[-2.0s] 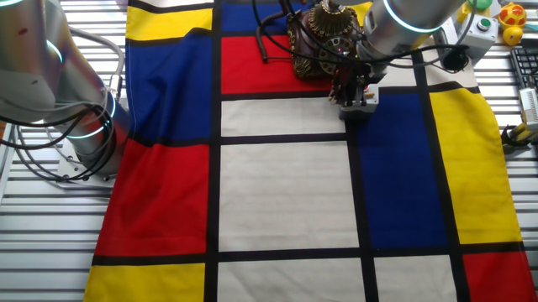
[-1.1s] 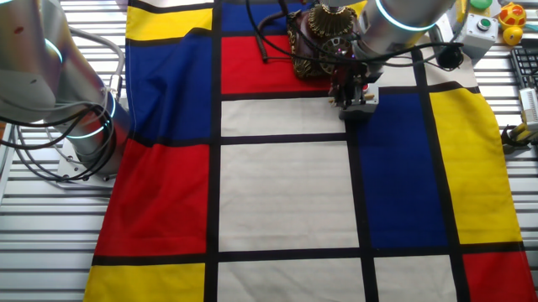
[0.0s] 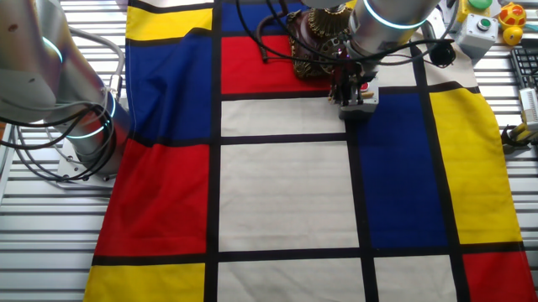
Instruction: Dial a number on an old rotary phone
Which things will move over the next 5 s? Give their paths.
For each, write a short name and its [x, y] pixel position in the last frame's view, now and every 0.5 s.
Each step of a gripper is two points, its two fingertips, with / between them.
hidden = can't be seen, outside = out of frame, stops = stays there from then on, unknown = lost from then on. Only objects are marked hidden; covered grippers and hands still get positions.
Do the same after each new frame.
gripper: [334, 101]/[334, 104] [337, 100]/[338, 102] [342, 99]/[344, 101] [346, 89]/[349, 91] [346, 80]/[349, 80] [343, 77]/[346, 77] [343, 77]/[346, 76] [342, 76]/[345, 76] stops

